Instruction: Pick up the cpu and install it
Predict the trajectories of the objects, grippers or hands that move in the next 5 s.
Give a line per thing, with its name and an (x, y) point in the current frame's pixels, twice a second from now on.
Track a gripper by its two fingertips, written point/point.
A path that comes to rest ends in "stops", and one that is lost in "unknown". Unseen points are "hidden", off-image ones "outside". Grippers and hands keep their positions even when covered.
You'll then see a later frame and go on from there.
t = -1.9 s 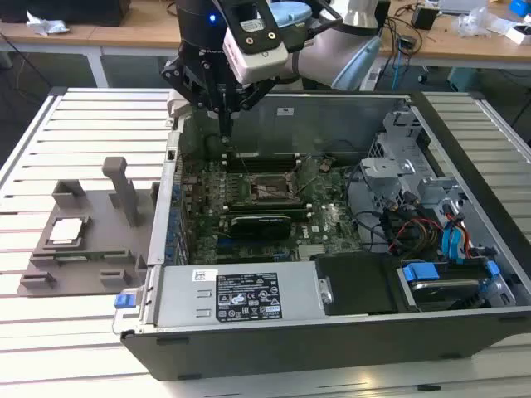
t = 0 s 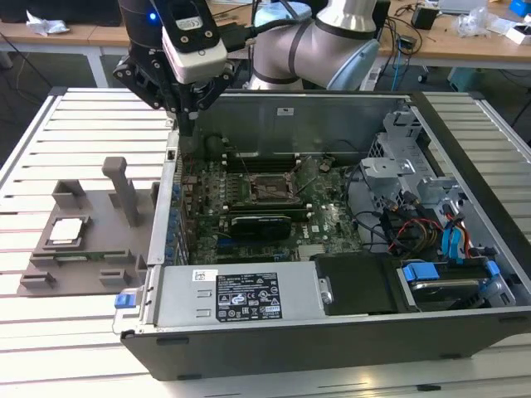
gripper: (189, 134)/(188, 134) (183, 134)/(182, 134) (174, 134)/(174, 134) (165, 134)/(165, 134) (158, 134)/(158, 134) (148, 134)/(148, 134) (141, 134)/(141, 134) (135, 134)/(134, 134) (131, 134)/(130, 134) (124, 134)/(124, 134) (119, 134)/(118, 134)

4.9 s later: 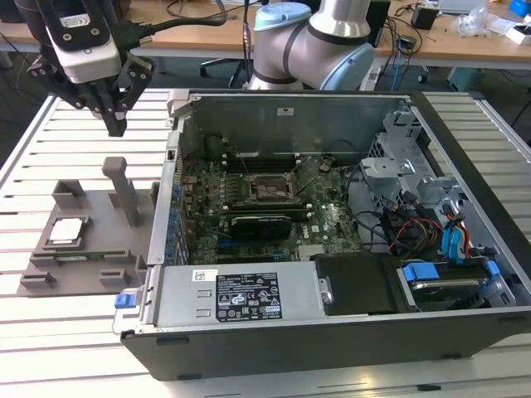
gripper: (120, 134)/(119, 134) (112, 134)/(112, 134) (100, 135)/(100, 135) (89, 135)/(88, 135) (76, 135)/(76, 135) (67, 135)/(67, 135) (54, 135)/(54, 135) (43, 136)/(43, 136) (33, 136)/(32, 136) (22, 136)/(22, 136) (16, 136)/(15, 136)

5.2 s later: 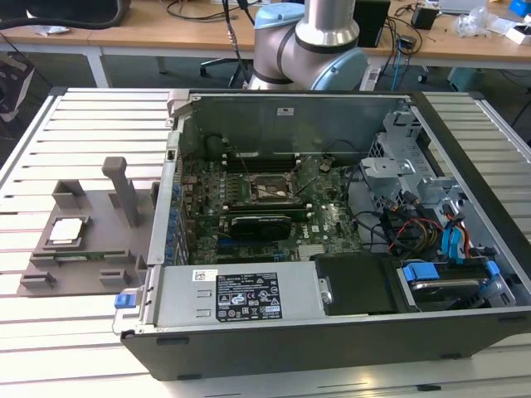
gripper: (16, 136)/(15, 136) (16, 136)/(15, 136) (16, 136)/(15, 136) (24, 136)/(7, 136) (34, 135)/outside (37, 139)/outside (40, 144)/outside (42, 147)/(2, 146) (43, 149)/(3, 148) (44, 152)/(5, 150) (46, 154)/(7, 153)

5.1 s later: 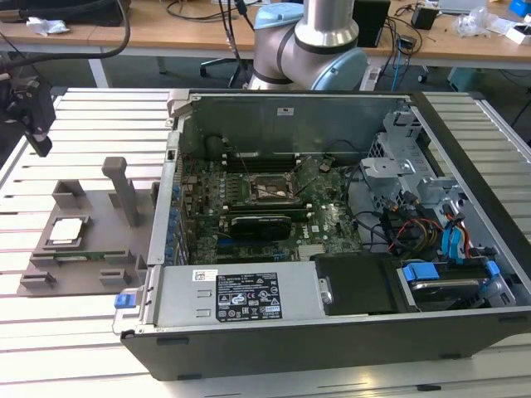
gripper: (46, 154)/(7, 153) (47, 156)/(8, 155) (48, 157)/(9, 156) (49, 160)/(11, 159) (52, 164)/(14, 163) (51, 171)/(13, 171) (52, 172)/(13, 174) (53, 173)/(13, 175) (55, 177)/(16, 179) (57, 180)/(18, 182) (59, 183)/(21, 185)

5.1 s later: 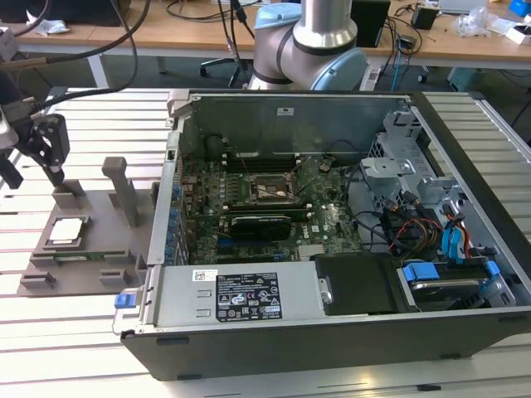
gripper: (59, 184)/(21, 186) (61, 187)/(24, 190) (63, 190)/(25, 192) (64, 192)/(27, 194) (65, 194)/(28, 196) (67, 197)/(31, 199) (70, 202)/(34, 204) (72, 207)/(37, 209) (71, 210)/(37, 212) (72, 213)/(38, 214) (75, 218)/(41, 219)

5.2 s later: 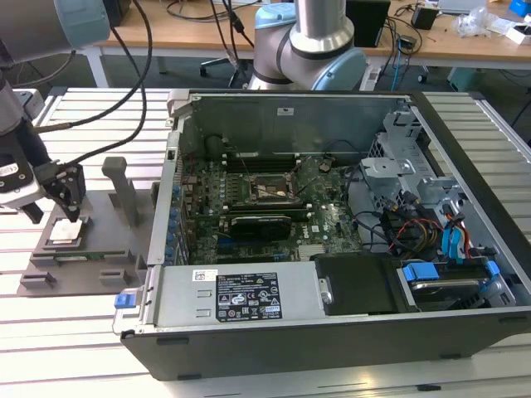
gripper: (75, 219)/(42, 221) (78, 223)/(45, 224) (80, 226)/(47, 227) (80, 229)/(48, 230) (82, 230)/(50, 231) (83, 229)/(52, 231) stops

